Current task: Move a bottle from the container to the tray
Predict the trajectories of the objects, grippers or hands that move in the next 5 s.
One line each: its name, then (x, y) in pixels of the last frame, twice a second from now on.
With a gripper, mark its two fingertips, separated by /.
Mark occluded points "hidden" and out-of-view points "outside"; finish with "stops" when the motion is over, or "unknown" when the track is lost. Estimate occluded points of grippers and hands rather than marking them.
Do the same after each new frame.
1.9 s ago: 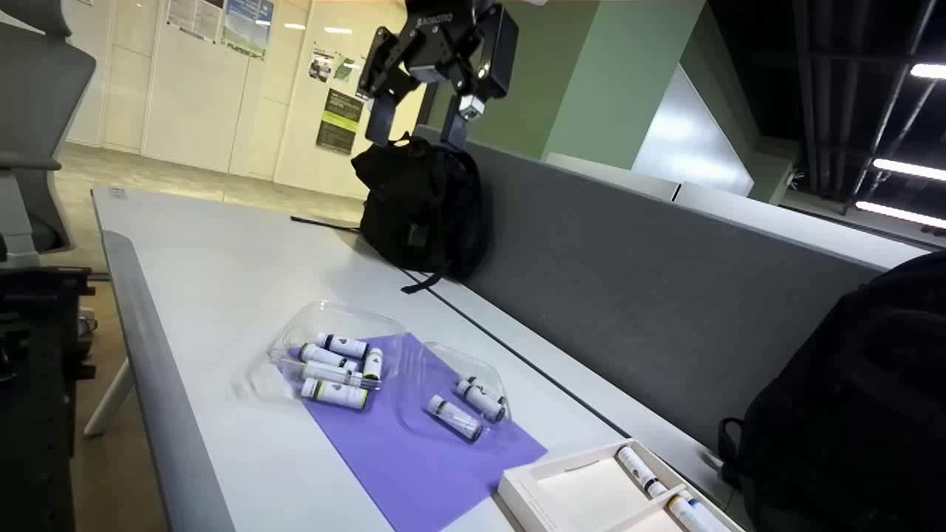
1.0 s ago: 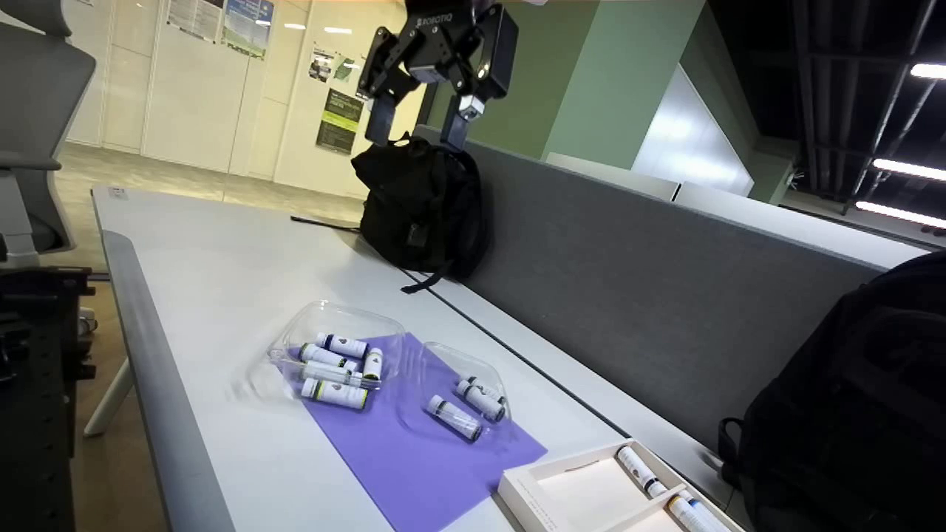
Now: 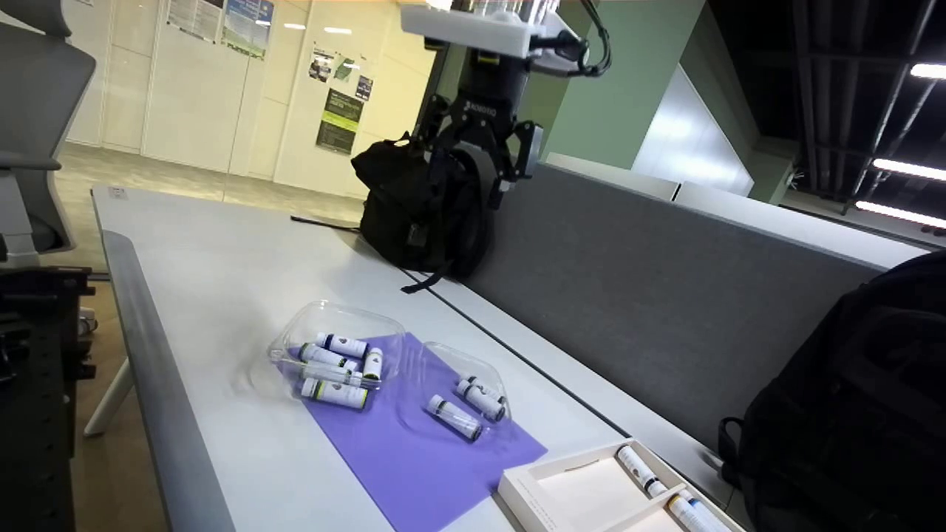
gripper: (491, 209)/(434, 185) (488, 231)/(440, 205) (490, 235)/(443, 209) (442, 254)/(400, 228) (401, 280)/(374, 251) (401, 281)/(374, 252) (394, 296)/(369, 265) (378, 321)/(359, 287) (364, 333)/(346, 299) (361, 349)/(344, 313) (364, 359)/(347, 323)

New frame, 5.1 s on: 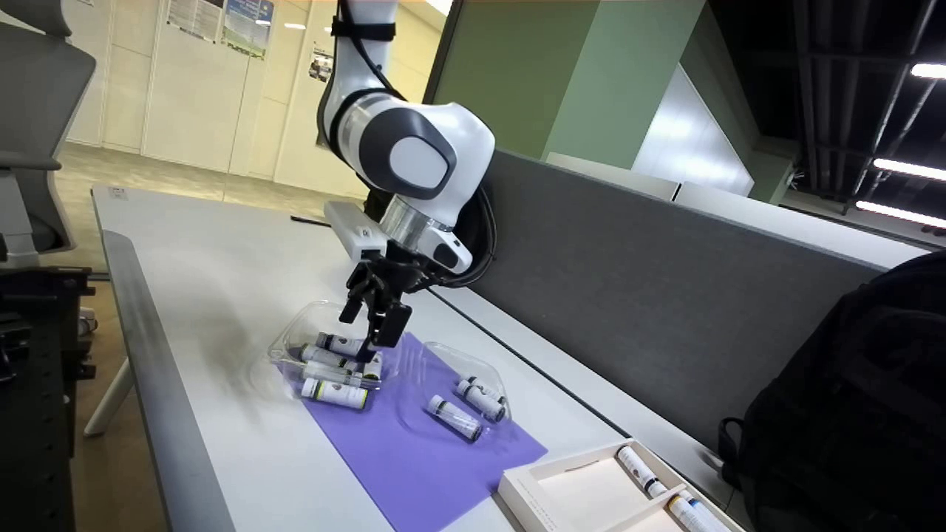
gripper: (363, 360)/(346, 323) (363, 365)/(344, 330) (366, 367)/(343, 337) (361, 355)/(347, 340) (365, 361)/(340, 334) (360, 367)/(335, 337) (352, 365)/(331, 340) (349, 367)/(324, 336) (346, 368)/(327, 335) (344, 372)/(341, 339) (345, 373)/(340, 350)

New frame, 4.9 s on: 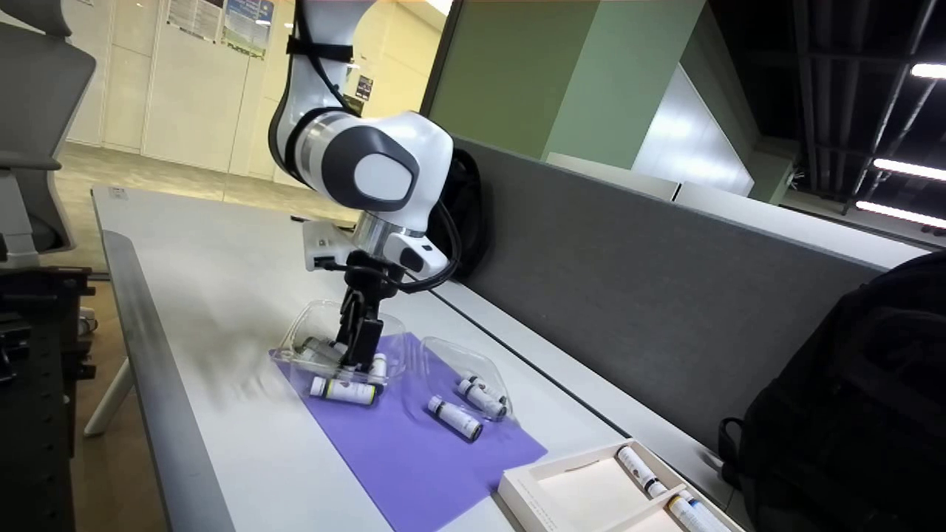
white bottle with dark blue band: (349, 352) (349, 354) (346, 356) (345, 358) (346, 361) (342, 360) (346, 347) (379, 326) (448, 318) (517, 310) (557, 310)
gripper: (346, 373)/(341, 348) (337, 365)/(335, 358) (335, 365)/(333, 358) (349, 376)/(338, 353) (360, 385)/(342, 356) (352, 385)/(343, 371) (349, 381)/(344, 372) (377, 327)/(371, 319) (431, 310)/(422, 304) (555, 322)/(544, 314) (570, 325)/(561, 316)

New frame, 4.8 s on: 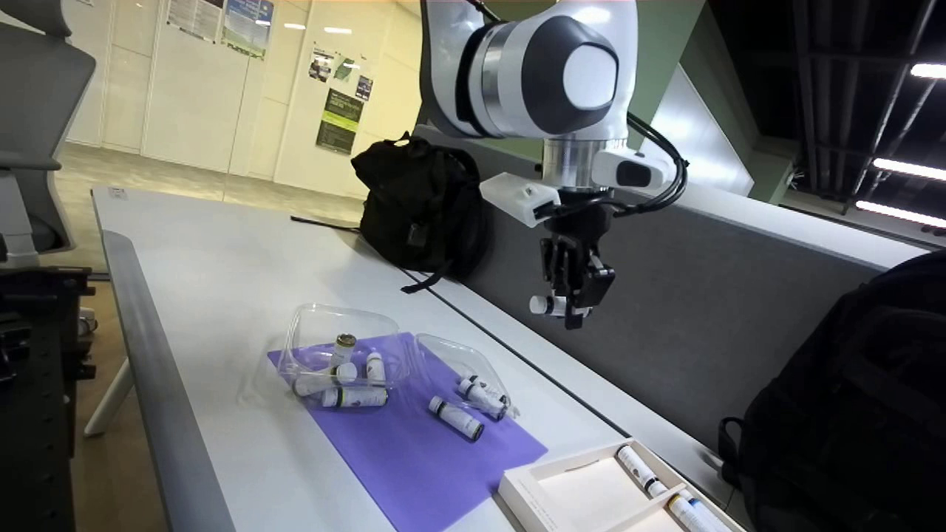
white bottle with dark blue band: (559, 306) (554, 316) (551, 327) (557, 338) (571, 351) (589, 389) (606, 427) (606, 463) (597, 489) stops
gripper: (573, 326)/(564, 318) (569, 327)/(560, 318) (560, 356)/(560, 344) (556, 359)/(556, 347) (584, 377)/(589, 364) (624, 433)/(634, 420) (618, 441)/(628, 428) (597, 498)/(610, 486) (589, 504)/(604, 495) (584, 514)/(601, 504) (589, 499)/(631, 472)

